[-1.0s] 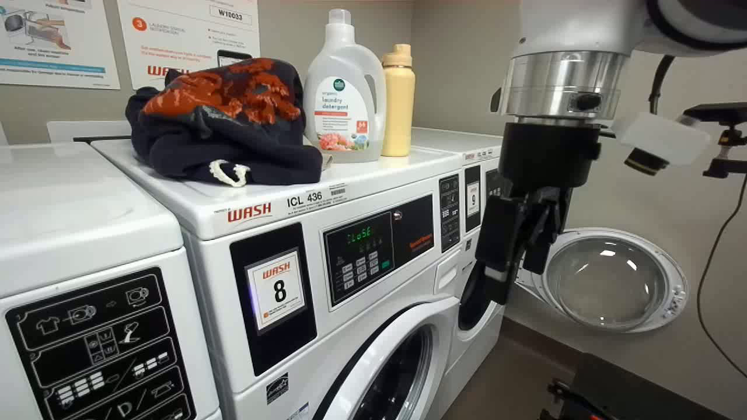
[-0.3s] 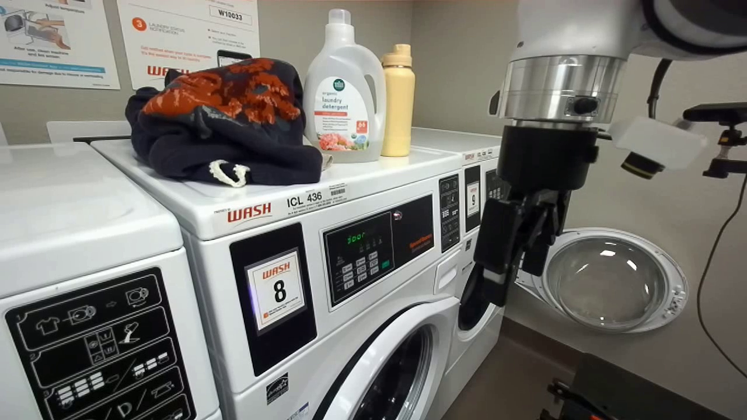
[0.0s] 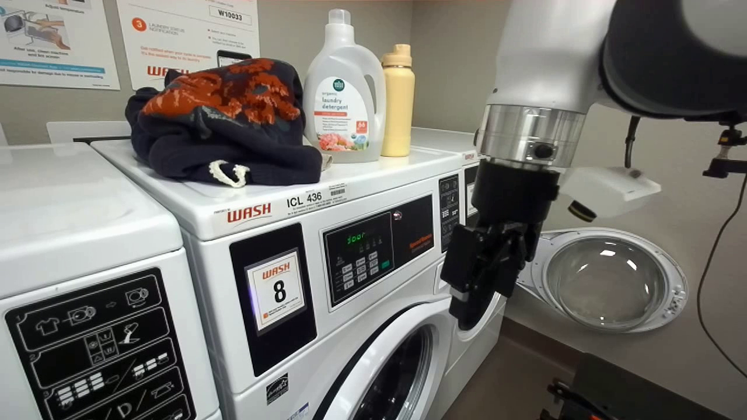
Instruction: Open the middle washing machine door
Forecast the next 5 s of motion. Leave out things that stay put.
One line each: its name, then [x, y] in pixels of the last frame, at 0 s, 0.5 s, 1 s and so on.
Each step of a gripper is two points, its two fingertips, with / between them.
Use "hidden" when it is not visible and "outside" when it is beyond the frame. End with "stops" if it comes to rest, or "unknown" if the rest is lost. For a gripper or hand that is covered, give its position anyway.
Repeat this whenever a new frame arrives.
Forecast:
gripper: [499, 292]/[459, 314] [449, 306]/[401, 316] [428, 333]/[378, 338] [415, 354]/[366, 353] [416, 370]/[369, 365] [412, 381]/[365, 373] [416, 376]/[373, 366] [401, 361]/[359, 350] [407, 361]/[366, 351] [406, 362]/[365, 354] [409, 371]/[368, 363]

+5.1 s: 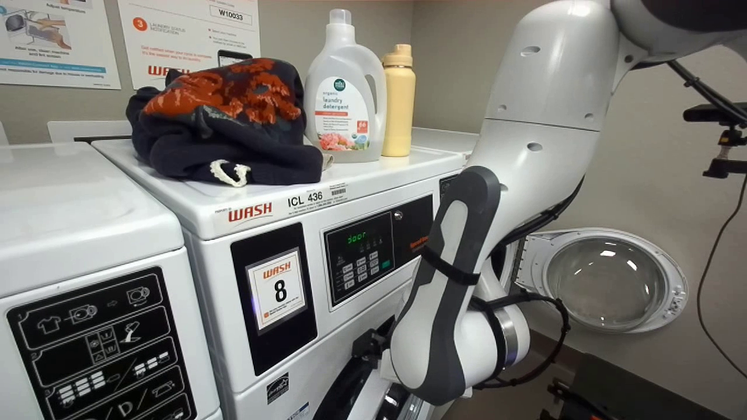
round white washing machine door: [403, 391] [412, 395] [425, 399] [441, 403] [453, 405] stops
gripper: [411, 375]/[370, 366] [421, 385]/[379, 375] [441, 395]/[396, 386] [474, 408]/[426, 403] [501, 419]/[451, 418] [502, 412]/[453, 414] [500, 386]/[453, 395] [475, 364]/[429, 375] [441, 340]/[394, 350] [441, 291]/[389, 302] [487, 196]/[428, 207]

